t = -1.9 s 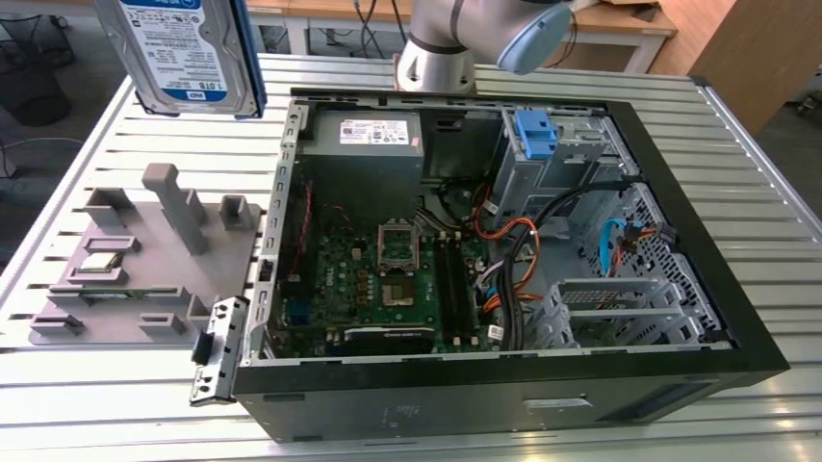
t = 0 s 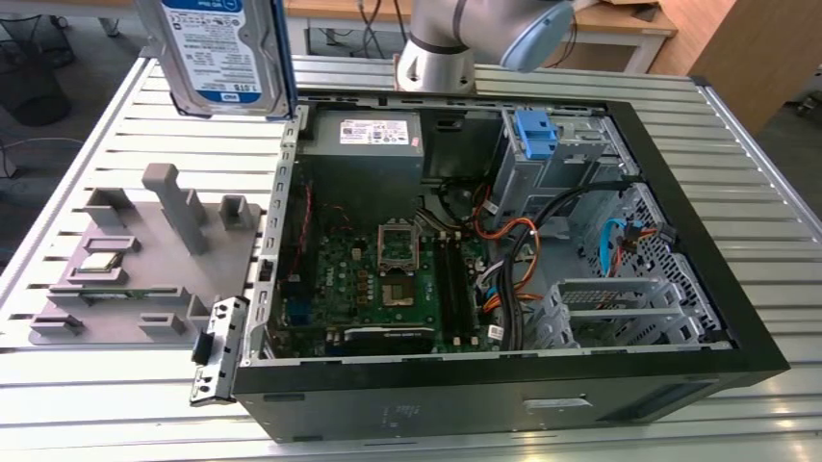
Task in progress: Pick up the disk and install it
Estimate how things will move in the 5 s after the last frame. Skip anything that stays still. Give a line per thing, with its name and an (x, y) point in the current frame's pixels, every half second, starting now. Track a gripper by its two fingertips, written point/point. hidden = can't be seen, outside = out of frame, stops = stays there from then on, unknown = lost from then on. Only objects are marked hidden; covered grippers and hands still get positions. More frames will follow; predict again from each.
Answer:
hard disk in blue caddy: (214, 30) (233, 30) (252, 30) (271, 30) (289, 31) (305, 31) (320, 32) (334, 33) (348, 34) (360, 35) (360, 35)

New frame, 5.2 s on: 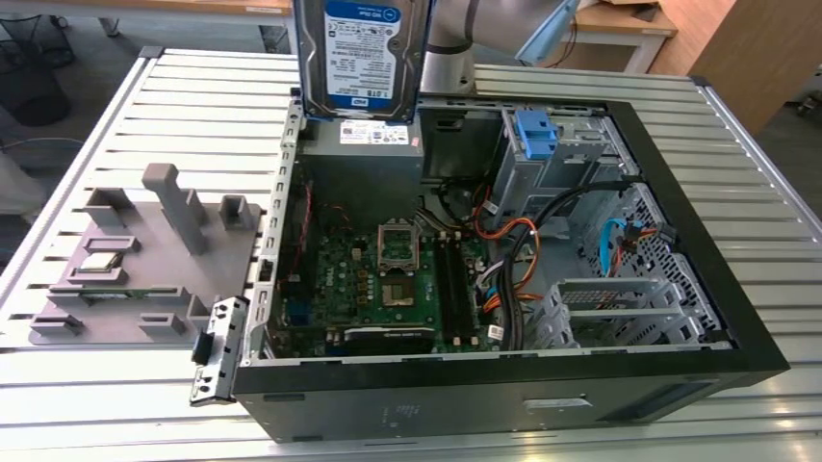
hard disk in blue caddy: (361, 36) (364, 38) (366, 40) (366, 40) (366, 42) (366, 45) (367, 47) (371, 50) (375, 53) (379, 56) (384, 59)
gripper: outside outside/(371, 1) outside/(372, 3) outside/(372, 3) outside/(373, 5) outside/(373, 8) outside/(373, 10) outside/(374, 13) outside/(379, 14) outside/(384, 17) (390, 3)/(390, 21)

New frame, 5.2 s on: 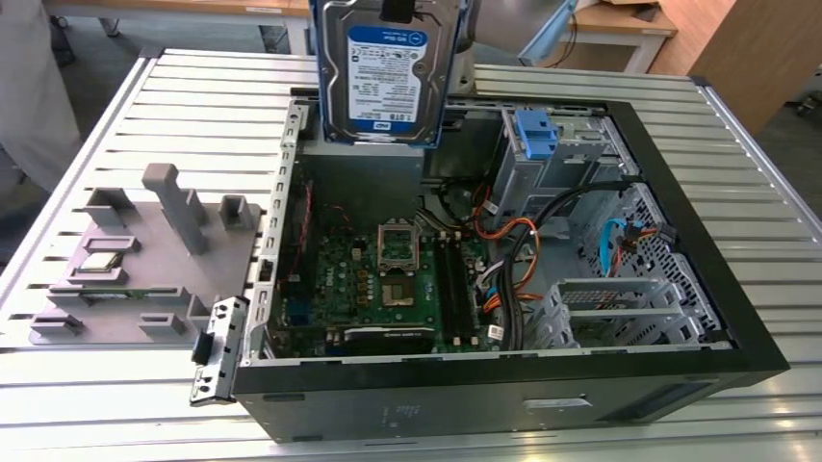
hard disk in blue caddy: (385, 60) (391, 65) (398, 69) (404, 74) (410, 79) (416, 82) (423, 87) (430, 91) (438, 96) (446, 100) (454, 105)
gripper: (393, 5)/(393, 23) (399, 9)/(399, 27) (404, 13)/(405, 32) (410, 17)/(411, 36) (416, 22)/(417, 41) (423, 26)/(424, 45) (431, 30)/(433, 50) (439, 34)/(442, 54) (447, 38)/(450, 59) (455, 42)/(459, 63) (463, 46)/(467, 68)

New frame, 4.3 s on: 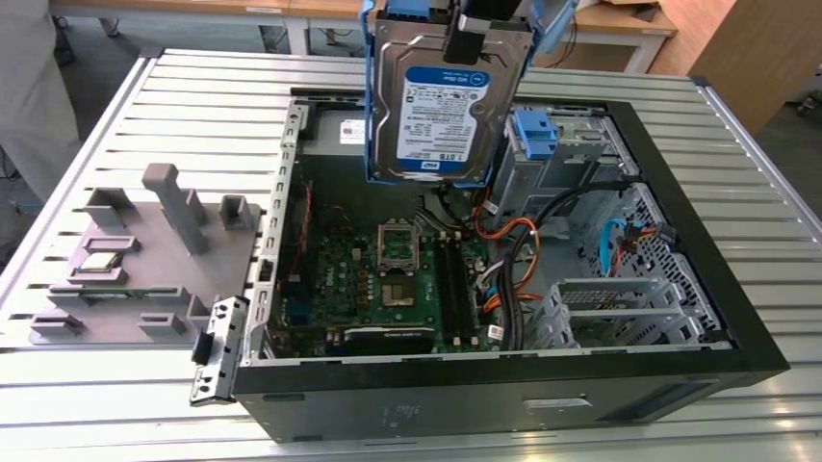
hard disk in blue caddy: (443, 99) (451, 103) (458, 107) (467, 111) (475, 115) (484, 120) (492, 124) (502, 128) (512, 132) (525, 136) (537, 139)
gripper: (452, 41)/(455, 61) (460, 45)/(464, 66) (468, 49)/(472, 71) (476, 53)/(481, 75) (485, 57)/(490, 79) (494, 61)/(499, 84) (504, 65)/(509, 88) (514, 68)/(521, 92) (526, 71)/(532, 95) (538, 75)/(545, 99) (551, 78)/(559, 103)

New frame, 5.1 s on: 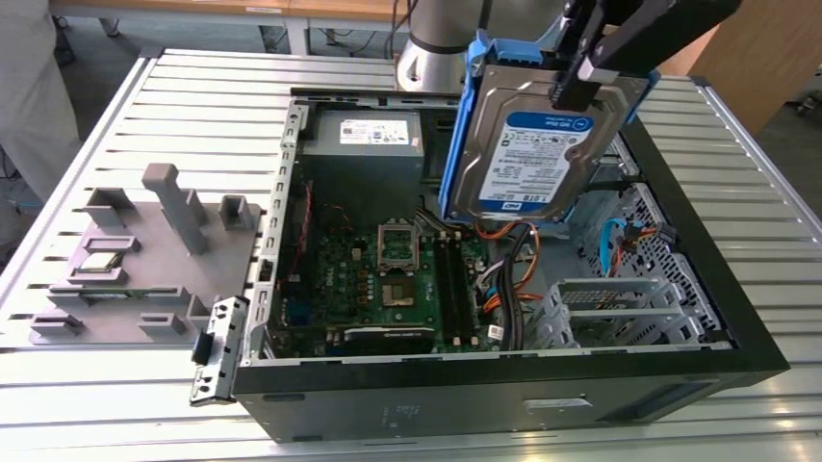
hard disk in blue caddy: (539, 140) (547, 145) (555, 150) (563, 155) (571, 159) (578, 163) (585, 166) (592, 170) (601, 173) (614, 176) (627, 179)
gripper: (553, 79)/(562, 104) (564, 83)/(572, 108) (572, 88)/(581, 113) (580, 94)/(589, 120) (588, 100)/(598, 126) (596, 106)/(607, 133) (605, 110)/(616, 137) (611, 111)/(623, 139) (619, 113)/(631, 141) (634, 115)/(647, 144) (650, 118)/(663, 147)

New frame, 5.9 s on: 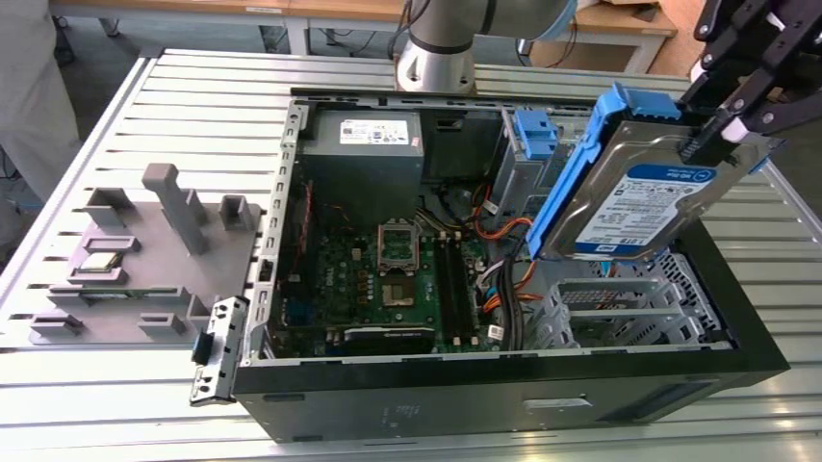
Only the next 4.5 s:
hard disk in blue caddy: (650, 184) (657, 186) (664, 188) (671, 190) (678, 192) (681, 193) (684, 193) (688, 193) (695, 194) (700, 195)
gripper: (676, 124)/(691, 153) (691, 127)/(707, 156) (706, 130)/(722, 159) (711, 133)/(728, 162) (711, 133)/(728, 163) (711, 133)/(728, 163) (713, 133)/(730, 163) (719, 134)/(737, 163) (727, 135)/(745, 164) (733, 136)/(751, 165)

